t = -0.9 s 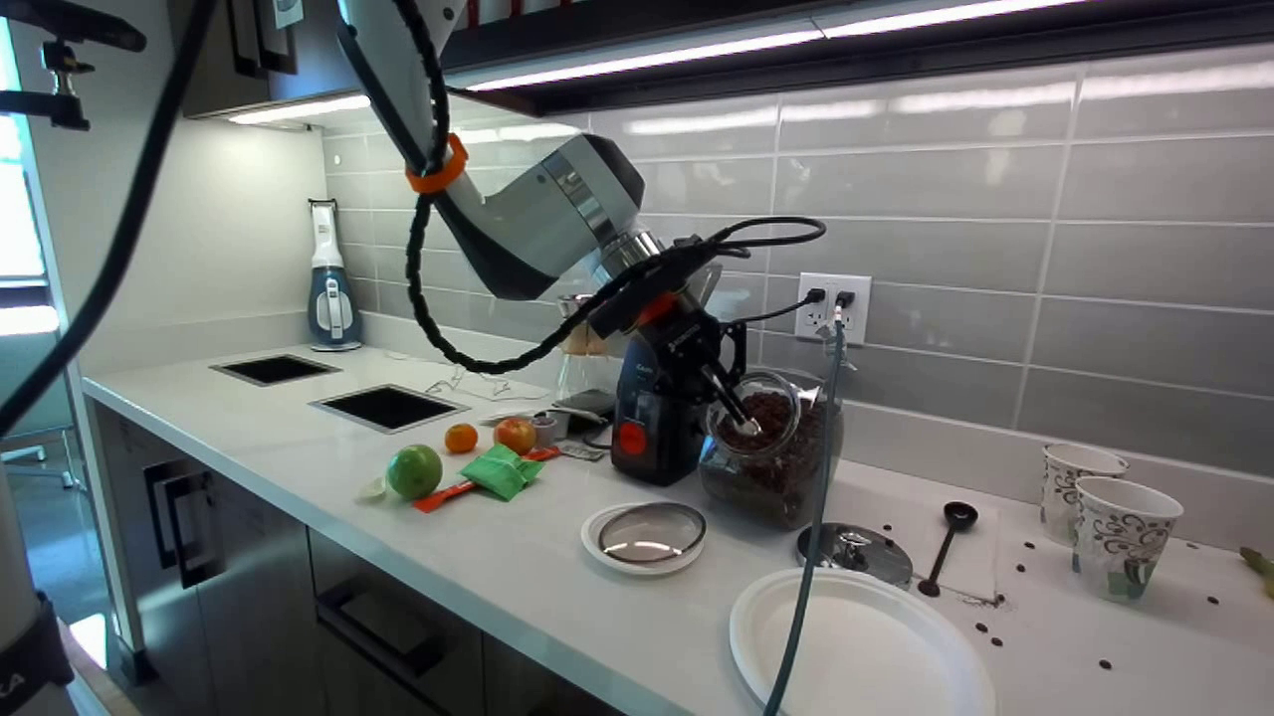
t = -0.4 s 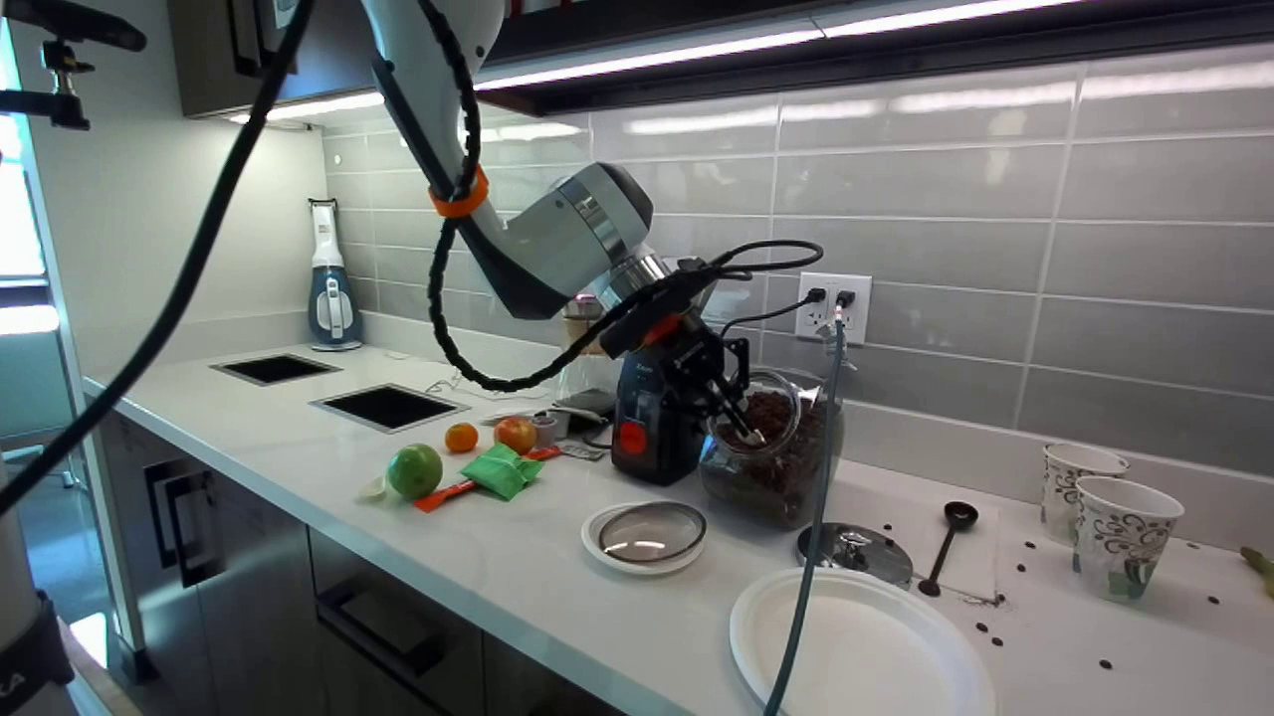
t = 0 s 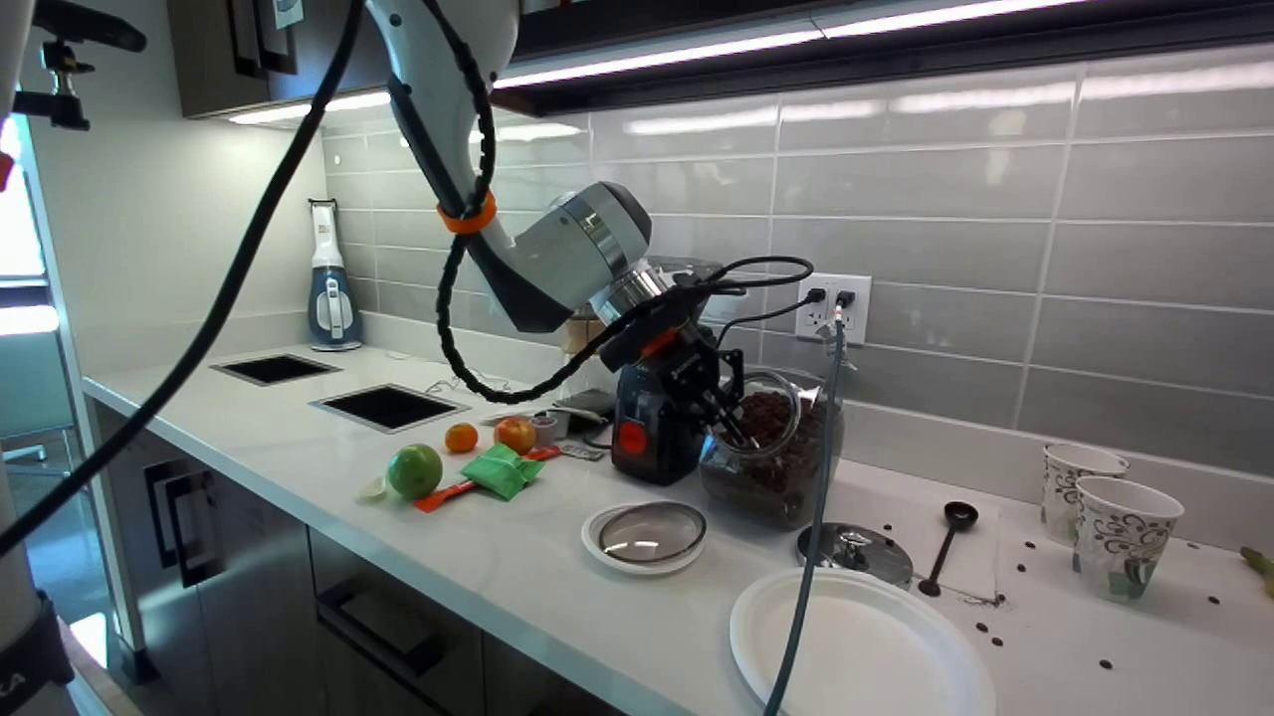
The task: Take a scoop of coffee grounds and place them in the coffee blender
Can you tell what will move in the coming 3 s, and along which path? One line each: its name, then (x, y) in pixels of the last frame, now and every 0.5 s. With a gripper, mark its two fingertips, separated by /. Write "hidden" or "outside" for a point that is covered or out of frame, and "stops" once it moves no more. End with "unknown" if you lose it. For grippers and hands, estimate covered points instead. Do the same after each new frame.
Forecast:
gripper: (748, 437)/(746, 439) (746, 442)/(742, 446) (747, 426)/(714, 452) (717, 410)/(658, 442) (690, 385)/(626, 409) (694, 310)/(632, 340) (707, 233)/(650, 270)

